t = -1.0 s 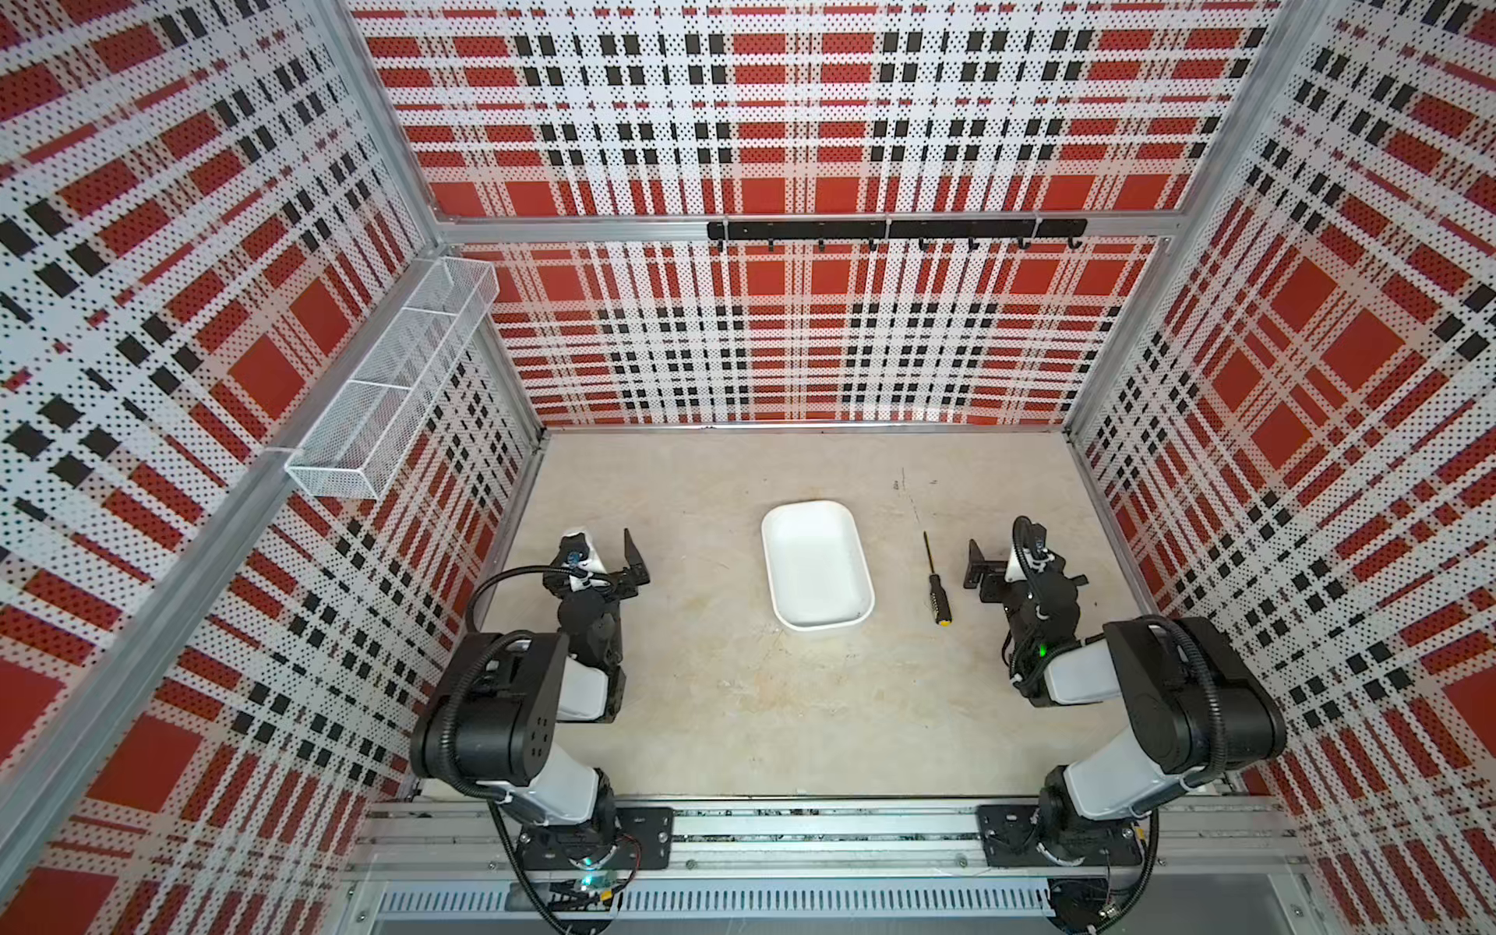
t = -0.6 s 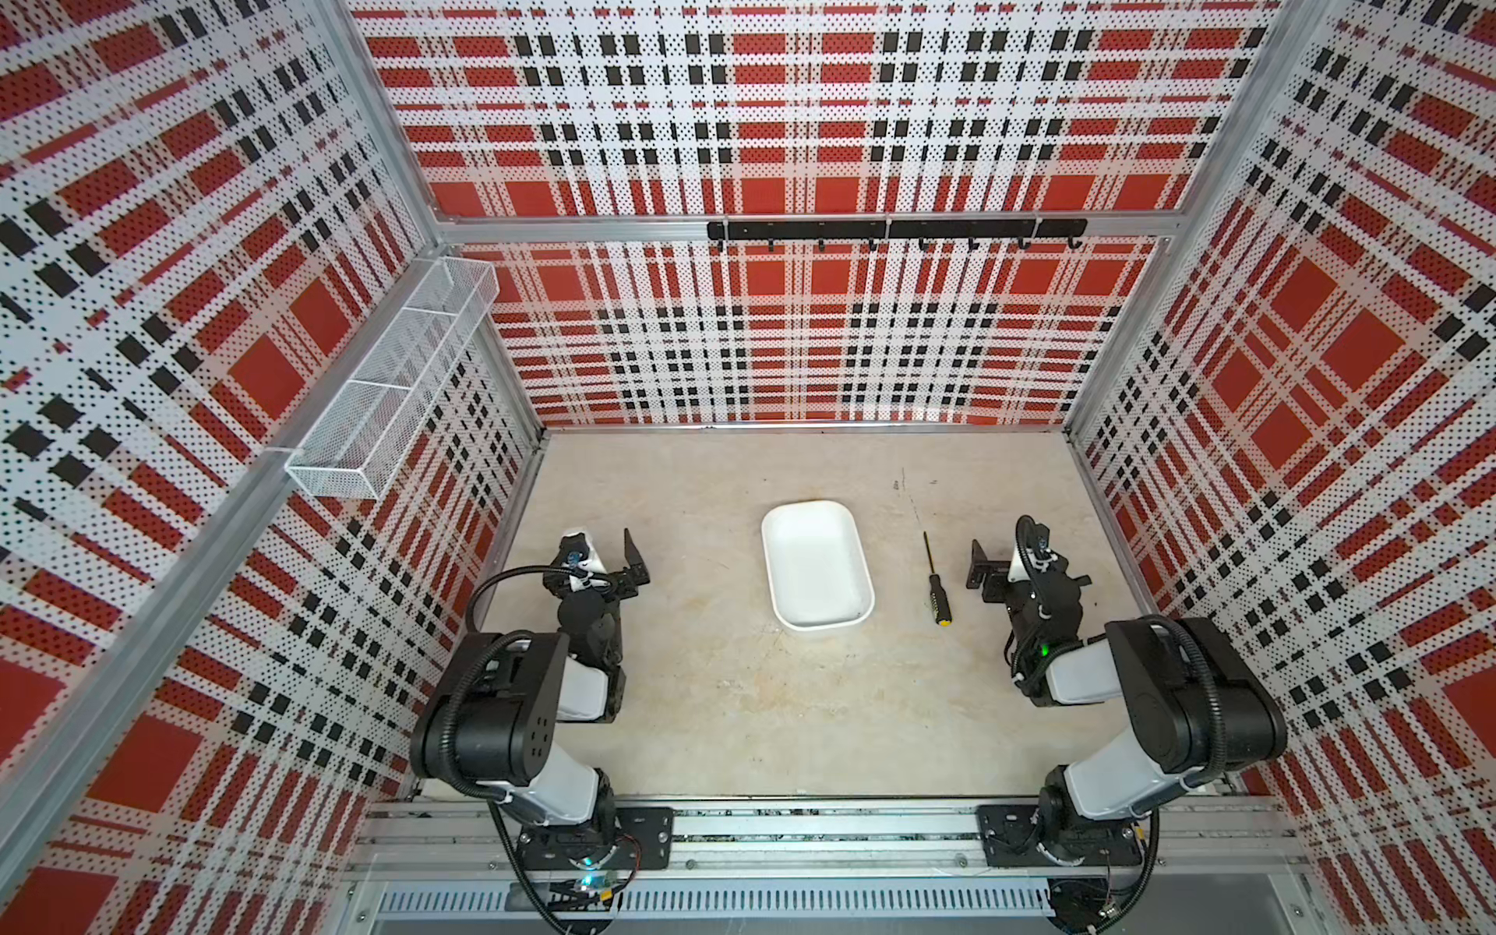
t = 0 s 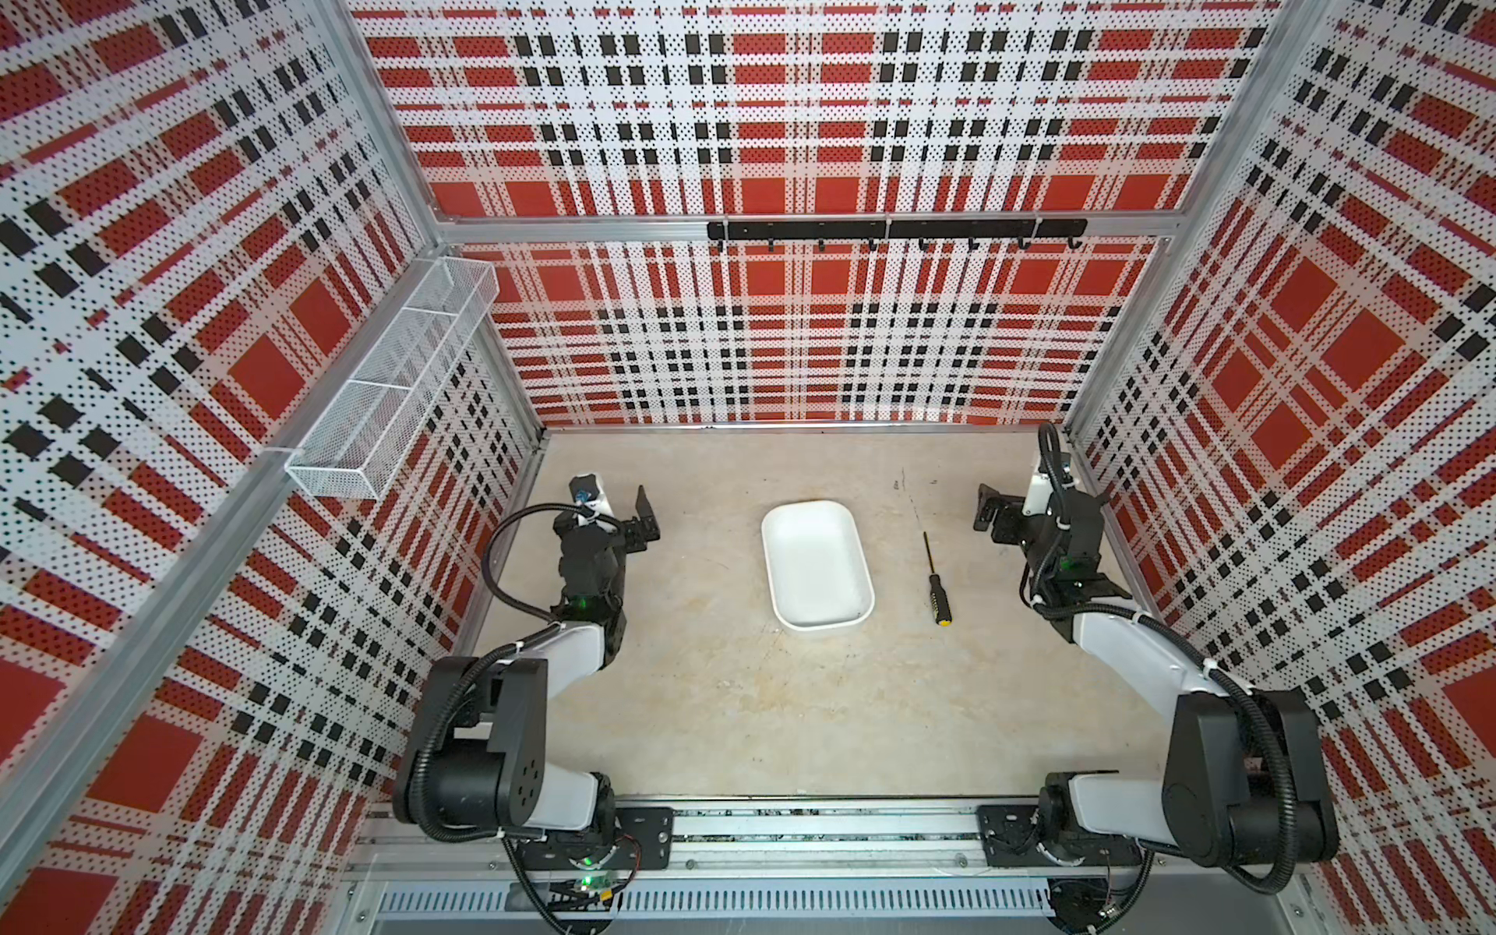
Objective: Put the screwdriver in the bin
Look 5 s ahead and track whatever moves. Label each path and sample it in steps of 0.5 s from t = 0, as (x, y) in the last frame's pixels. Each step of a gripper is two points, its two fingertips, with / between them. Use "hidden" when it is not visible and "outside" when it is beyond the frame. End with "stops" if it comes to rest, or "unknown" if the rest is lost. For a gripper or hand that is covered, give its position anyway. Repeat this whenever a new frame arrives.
black and yellow screwdriver: (935, 584) (935, 584) (935, 584) (935, 584) (935, 584) (935, 584) (933, 574) (896, 493) (830, 533) (823, 557) (823, 572)
left gripper: (640, 484)/(587, 486) (696, 519)/(654, 513) (727, 546)/(698, 535) (734, 557)/(708, 544) (738, 561)/(712, 547) stops
right gripper: (982, 484)/(1033, 482) (941, 543)/(976, 533) (921, 582)/(956, 576) (921, 593)/(954, 590) (927, 600)/(954, 597) (933, 603)/(949, 600) (930, 593)/(946, 591) (889, 519)/(905, 517) (825, 558)/(841, 556) (818, 578)/(835, 576) (815, 593)/(835, 590)

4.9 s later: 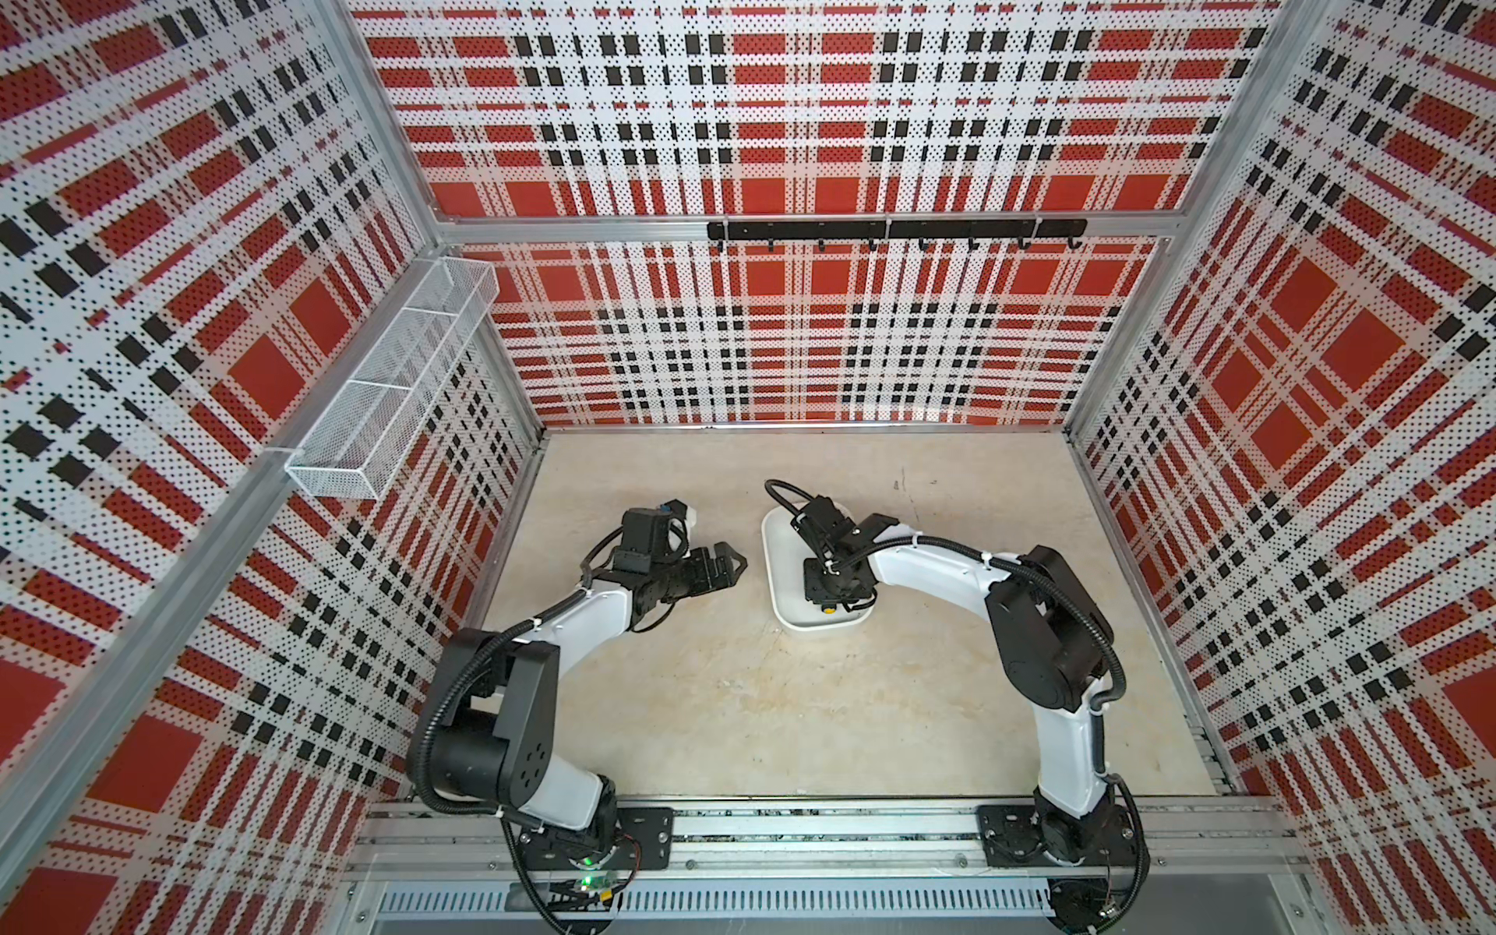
left gripper: (748, 561)/(722, 545) (748, 561)/(722, 545) (748, 561)/(722, 545) (742, 551)/(716, 535) (713, 523)/(687, 513) (660, 503)/(624, 508) (625, 529)/(573, 536) stops
right gripper: (816, 591)/(834, 589) (812, 598)/(838, 594) (807, 593)/(843, 588) (825, 553)/(864, 546) (921, 537)/(960, 530) (988, 551)/(1033, 549) (991, 556)/(1041, 555) (986, 544)/(1039, 544) (986, 538)/(1039, 538) (975, 542)/(1029, 540) (972, 544)/(1028, 542)

